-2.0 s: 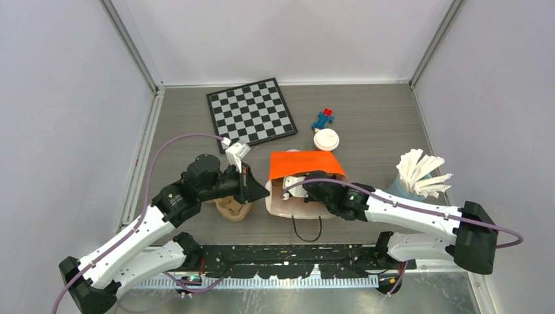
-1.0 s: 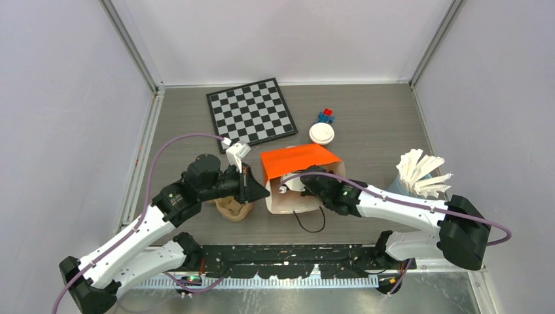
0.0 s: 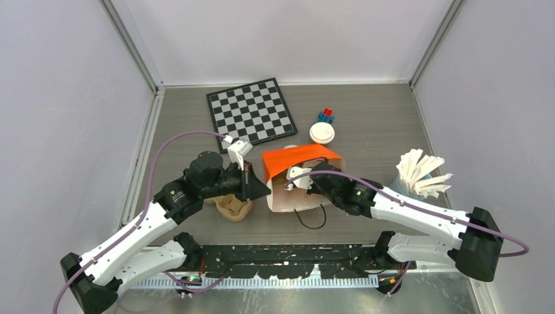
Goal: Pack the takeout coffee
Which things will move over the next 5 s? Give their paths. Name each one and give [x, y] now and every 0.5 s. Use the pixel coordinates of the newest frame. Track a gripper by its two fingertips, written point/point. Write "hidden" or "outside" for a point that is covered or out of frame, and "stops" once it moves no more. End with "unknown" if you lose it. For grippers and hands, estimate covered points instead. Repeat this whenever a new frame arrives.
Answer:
orange paper bag: [303, 178] [302, 176] [299, 174] [295, 169] [292, 166] [292, 167] [293, 176] [293, 183] stops
brown coffee cup with white lid: hidden hidden hidden [308, 165] [303, 165] [303, 168] [303, 176] [304, 183] stops
brown pulp cup carrier: [299, 168] [298, 169] [296, 170] [294, 171] [290, 173] [291, 175] [291, 180] [291, 186] stops
robot's left gripper: [270, 190]/[270, 190] [271, 186]/[272, 187] [271, 181]/[271, 182] [270, 174]/[270, 174] [257, 167]/[258, 167] [260, 169]/[260, 169] [261, 174]/[261, 174] [260, 180]/[260, 180] [253, 176]/[260, 177] [246, 171]/[257, 173] [240, 164]/[252, 167]
robot's right gripper: [322, 174]/[324, 170] [321, 175]/[323, 169] [317, 183]/[320, 176] [313, 172]/[318, 162] [313, 125]/[330, 116] [336, 102]/[365, 102] [323, 113]/[348, 114] [315, 125]/[338, 124] [313, 128]/[335, 126] [314, 133]/[334, 131] [326, 136]/[344, 135]

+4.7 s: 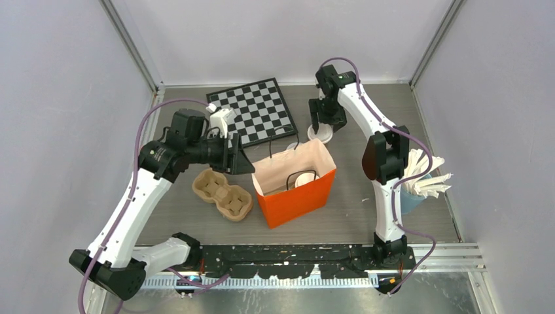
brown coffee cup with white lid: [320, 134] [323, 136] [323, 136] [323, 136] [324, 136] [326, 136] [325, 136] [324, 137] [326, 137] [337, 121] [347, 119]
robot's left gripper: [243, 166]/[254, 168] [240, 164]/[252, 166] [237, 164]/[250, 166] [234, 163]/[248, 165] [234, 163]/[248, 165] [234, 163]/[248, 165] [234, 163]/[248, 165] [234, 163]/[249, 165] [234, 163]/[249, 165] [235, 159]/[248, 157] [238, 163]/[251, 160]
robot's right gripper: [317, 133]/[334, 131] [329, 135]/[347, 134] [315, 126]/[338, 124] [314, 128]/[336, 126] [312, 131]/[334, 127] [315, 133]/[337, 129] [314, 133]/[336, 128] [313, 136]/[335, 131] [314, 135]/[334, 131] [327, 116]/[349, 112] [332, 113]/[358, 108]

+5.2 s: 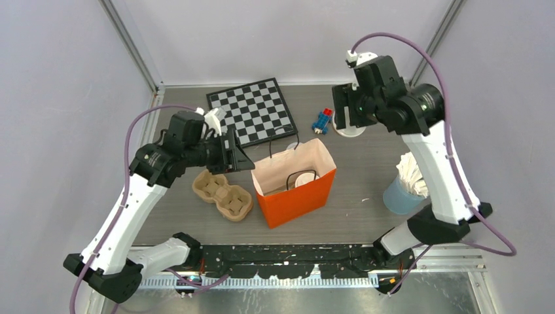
brown coffee cup with white lid: [349, 123] [342, 135] [326, 148] [318, 155] [308, 159] [301, 163] [294, 167] [290, 169] hidden hidden hidden
brown coffee cup with white lid: [305, 183] [306, 183] [309, 183] [316, 184] [316, 184] [316, 185] [319, 186] [321, 185] [321, 191] [321, 194] [321, 197]
robot's left gripper: [241, 168]/[254, 165] [246, 176]/[257, 174] [256, 166]/[258, 166] [264, 149]/[269, 149] [256, 151]/[266, 151] [262, 154]/[269, 154] [271, 147]/[272, 147] [269, 151]/[270, 151] [267, 153]/[270, 155] [255, 170]/[264, 172] [260, 174]/[265, 176]
robot's right gripper: [338, 120]/[365, 114] [338, 133]/[363, 128] [327, 150]/[348, 142] [317, 157]/[338, 146] [304, 161]/[323, 147] [297, 169]/[314, 151] [293, 169]/[307, 148] [290, 180]/[300, 156] [293, 188]/[299, 164] [296, 196]/[300, 171] [298, 197]/[300, 173]

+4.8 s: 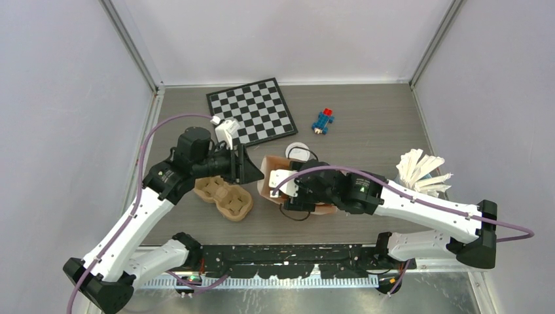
orange paper bag: [299, 185] [300, 186] [300, 172] [298, 175] stops
brown coffee cup with white lid: [321, 197] hidden hidden hidden hidden hidden [313, 169] stops
robot's right gripper: [297, 197]/[300, 172] [298, 195]/[301, 170] [298, 178]/[301, 154] [296, 182]/[296, 159] [290, 186]/[290, 162] [287, 185]/[286, 162] [283, 183]/[282, 161] [282, 183]/[281, 161] [282, 183]/[282, 161] [286, 181]/[286, 160] [288, 183]/[289, 161]

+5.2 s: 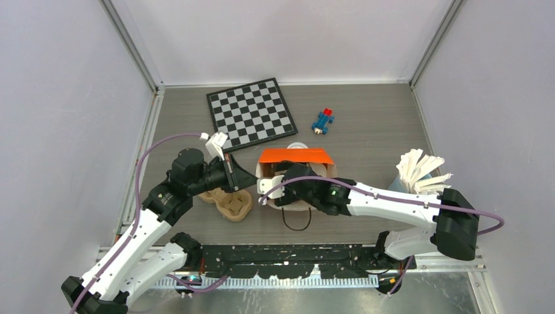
orange paper bag: [296, 179] [294, 179] [293, 177] [295, 178] [298, 182] [299, 187] stops
brown coffee cup with white lid: [314, 173] [313, 174] [312, 174] [313, 174] [315, 178] [317, 188] stops
robot's right gripper: [288, 184]/[288, 162] [286, 184]/[284, 163] [287, 185]/[285, 161] [287, 184]/[285, 163] [289, 192]/[287, 167] [289, 197]/[287, 172] [292, 198]/[291, 174] [292, 196]/[292, 176] [283, 193]/[283, 180] [283, 184]/[283, 172] [283, 184]/[283, 173]

